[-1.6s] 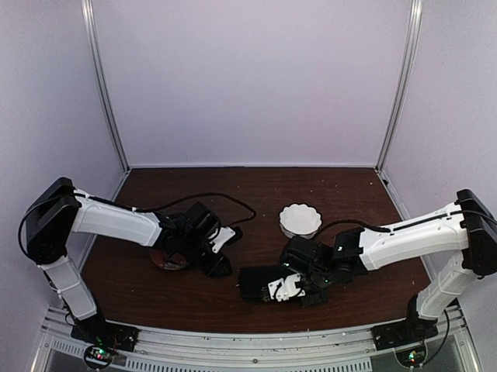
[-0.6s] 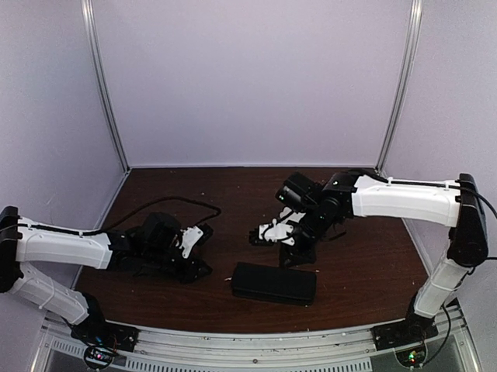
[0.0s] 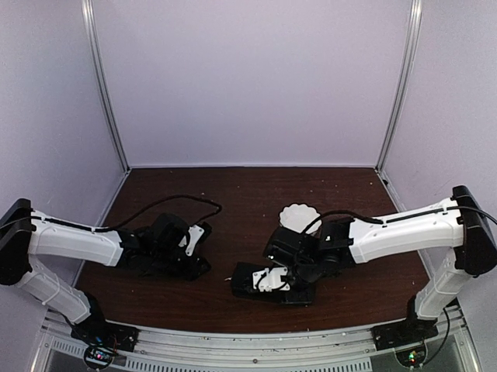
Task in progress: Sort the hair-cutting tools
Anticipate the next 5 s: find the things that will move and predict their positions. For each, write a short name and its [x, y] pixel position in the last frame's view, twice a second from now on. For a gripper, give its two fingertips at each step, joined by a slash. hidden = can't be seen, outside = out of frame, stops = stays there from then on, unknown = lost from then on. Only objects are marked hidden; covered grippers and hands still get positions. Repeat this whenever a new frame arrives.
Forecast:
left gripper: [200, 270]/[203, 258] [199, 270]/[203, 258] [198, 271]/[202, 259] [200, 275]/[204, 262] [202, 273]/[206, 261] [202, 274]/[206, 261] [205, 278]/[210, 266] [214, 275]/[219, 264] [223, 268]/[228, 261] [228, 266]/[232, 261] [230, 263]/[233, 259]
right gripper: [283, 293]/[281, 280] [282, 290]/[280, 276] [283, 280]/[281, 267] [285, 270]/[284, 257] [280, 292]/[278, 278] [278, 284]/[278, 271] [286, 265]/[285, 257] [288, 262]/[287, 254] stops

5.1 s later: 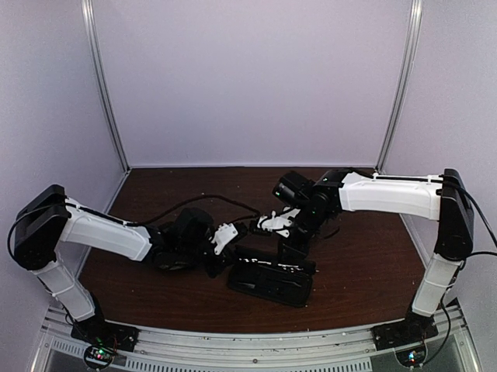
black zippered tool case: [272, 277] [273, 278] [274, 278] [272, 282] [272, 288] [277, 297] [277, 297] [277, 298] [276, 289] [274, 283] [274, 282]
left gripper: [231, 262]/[234, 258] [232, 262]/[235, 258] [233, 267]/[236, 263] [222, 280]/[225, 274] [210, 280]/[214, 271] [215, 273]/[219, 265] [222, 279]/[226, 272] [229, 285]/[233, 281] [230, 278]/[234, 275] [229, 274]/[233, 271] [228, 279]/[231, 276]
right gripper: [289, 260]/[288, 253] [291, 262]/[290, 254] [291, 267]/[290, 259] [286, 285]/[284, 274] [286, 298]/[283, 285] [294, 309]/[289, 295] [291, 307]/[286, 293] [287, 305]/[282, 292] [279, 303]/[276, 290] [275, 298]/[272, 286] [278, 297]/[275, 284]

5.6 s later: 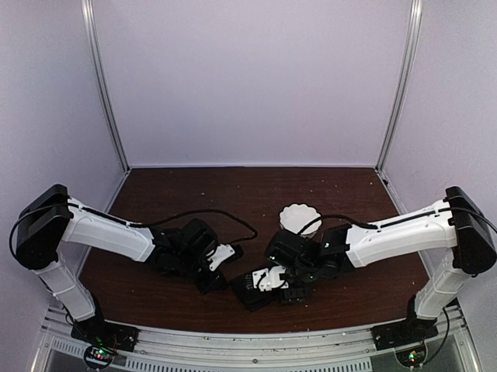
black zippered tool case: [273, 282] [272, 281] [270, 280] [265, 278] [259, 274] [261, 271] [266, 269] [269, 268] stops
left gripper: [227, 284]/[230, 281] [225, 279]/[228, 276] [224, 277]/[227, 273] [215, 282]/[218, 279] [211, 284]/[215, 281] [217, 274]/[220, 271] [225, 259]/[228, 256] [229, 251]/[232, 248] stops
right gripper: [282, 295]/[278, 283] [270, 304]/[267, 295] [264, 301]/[261, 294] [256, 296]/[253, 289] [253, 293]/[251, 286] [269, 289]/[266, 282] [293, 283]/[289, 275] [287, 274]/[284, 267] [270, 269]/[268, 261] [263, 265]/[262, 257] [259, 265]/[258, 258]

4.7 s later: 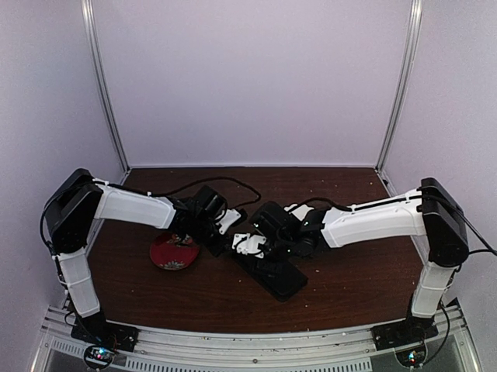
black zippered tool case: [269, 268] [272, 263] [270, 255] [270, 250] [266, 250] [259, 249] [259, 257] [260, 265] [261, 261] [260, 256] [260, 254]
left gripper: [230, 250]/[233, 246] [229, 250]/[232, 246] [229, 252]/[232, 249] [227, 251]/[230, 248] [227, 245]/[230, 242] [227, 245]/[230, 242] [227, 253]/[230, 250] [227, 262]/[230, 258] [231, 256]/[234, 253] [229, 253]/[232, 250] [219, 278]/[223, 274]
right gripper: [262, 263]/[260, 256] [257, 266]/[256, 259] [259, 260]/[258, 253] [294, 268]/[291, 260] [297, 270]/[294, 263] [286, 272]/[283, 265] [281, 281]/[278, 273] [277, 289]/[274, 282] [278, 288]/[274, 281] [274, 286]/[270, 280] [270, 283]/[267, 277]

